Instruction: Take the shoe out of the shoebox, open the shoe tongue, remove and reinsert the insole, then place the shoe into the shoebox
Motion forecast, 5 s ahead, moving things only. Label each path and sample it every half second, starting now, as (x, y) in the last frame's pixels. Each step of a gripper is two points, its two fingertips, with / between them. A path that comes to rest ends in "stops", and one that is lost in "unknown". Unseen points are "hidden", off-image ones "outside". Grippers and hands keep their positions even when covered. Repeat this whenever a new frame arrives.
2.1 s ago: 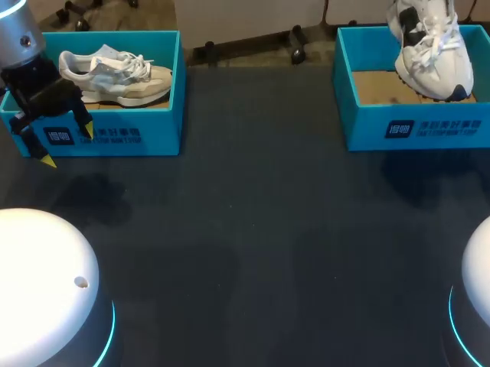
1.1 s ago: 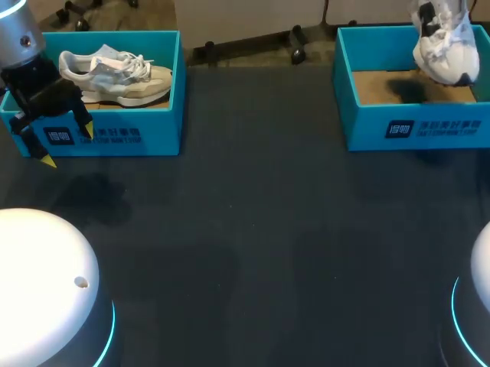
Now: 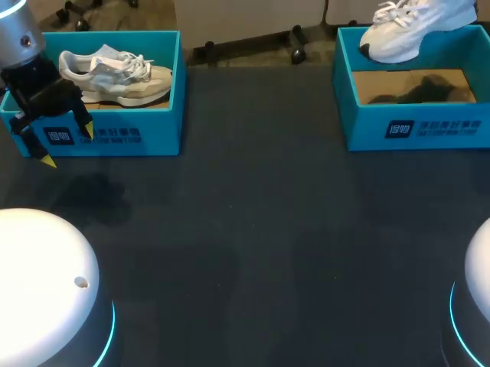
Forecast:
white sneaker: (422, 20) (419, 25) (417, 32) (422, 43) (426, 53) (426, 64) (426, 75) (426, 84) (427, 93) (426, 99) (424, 102)
robot's right gripper: outside (480, 13)/(488, 11) (480, 20)/(488, 18) (485, 37)/outside (480, 52)/(486, 51) (484, 62)/outside (482, 77)/(488, 76) (480, 91)/(487, 91) (482, 95)/(488, 94) (479, 103)/(486, 103) (475, 111)/(481, 111)

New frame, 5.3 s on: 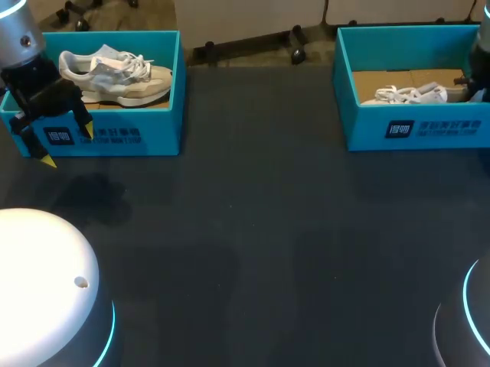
robot's left gripper: (87, 139)/(55, 165) (87, 139)/(55, 165) (87, 139)/(55, 165) (87, 139)/(55, 165) (87, 139)/(55, 165) (87, 139)/(55, 165) (87, 139)/(55, 165) (62, 118)/(23, 139) (32, 86)/outside (24, 61)/outside (27, 52)/outside
robot's right gripper: (472, 113)/(478, 113) (471, 116)/(477, 116) (464, 114)/(488, 114) (456, 100)/outside (460, 86)/outside (458, 91)/outside (457, 101)/outside stops

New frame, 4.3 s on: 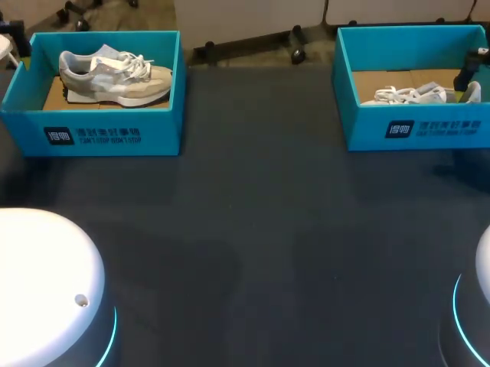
beige and white sneaker: (113, 78) (113, 78) (113, 78) (113, 78) (113, 78) (113, 78) (113, 78) (113, 78) (113, 78) (108, 68) (101, 56)
robot's left gripper: (24, 66)/outside (26, 53)/outside (40, 53)/(4, 49) (54, 53)/(21, 48) (68, 57)/(35, 52) (75, 63)/(44, 59) (80, 69)/(49, 66) (82, 74)/(53, 72) (79, 79)/(59, 78) (68, 80)/(62, 79) (57, 68)/(51, 68)

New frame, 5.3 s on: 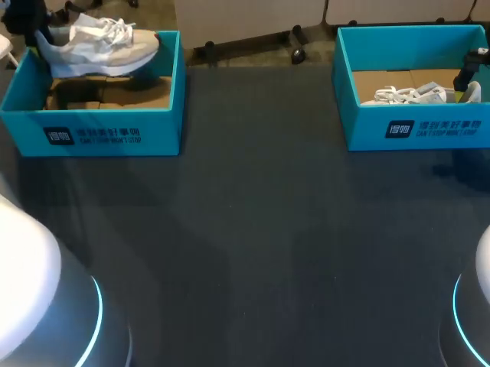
beige and white sneaker: (97, 49) (92, 24) (92, 8) (104, 20) (122, 68) (135, 102) (165, 140) (197, 164) (225, 185) (239, 195) (258, 212)
robot's left gripper: (47, 53)/(40, 53) (33, 26)/(26, 26) (29, 11)/(21, 10) (35, 26)/(26, 26) (50, 84)/(41, 83) (49, 97)/(39, 96) (88, 142)/(78, 141) (127, 175)/(118, 174) (143, 183)/(134, 182) (154, 194)/(145, 193) (185, 211)/(176, 210)

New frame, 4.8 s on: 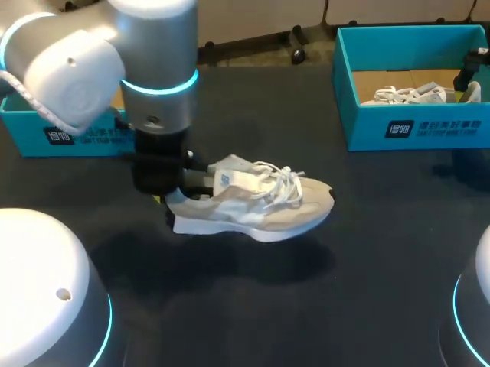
beige and white sneaker: (248, 201) (270, 227) (279, 244) (288, 254) stops
robot's left gripper: (172, 201)/(163, 200) (195, 225)/(186, 224) (205, 235)/(197, 234) (215, 243)/(207, 241) (222, 244)/(213, 242) (249, 232)/(207, 231) (217, 207)/(171, 225) (196, 199)/(154, 227) (185, 189)/(156, 226) (184, 197)/(168, 235) (183, 202)/(173, 243)

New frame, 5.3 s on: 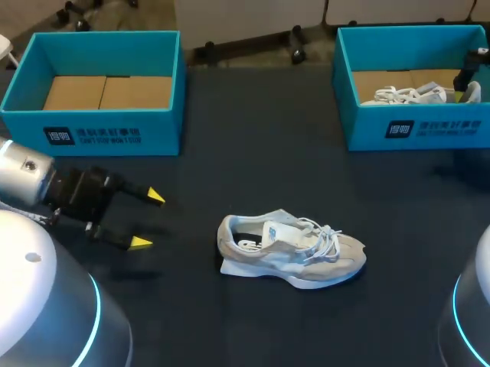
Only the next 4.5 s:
robot's left gripper: (162, 206)/(151, 243) (155, 212)/(142, 245) (167, 218)/(157, 251) (194, 223)/(186, 257) (217, 226)/(211, 259) (225, 226)/(220, 259) (236, 229)/(232, 261) (245, 230)/(241, 263) (251, 232)/(246, 266) (252, 234)/(247, 268)

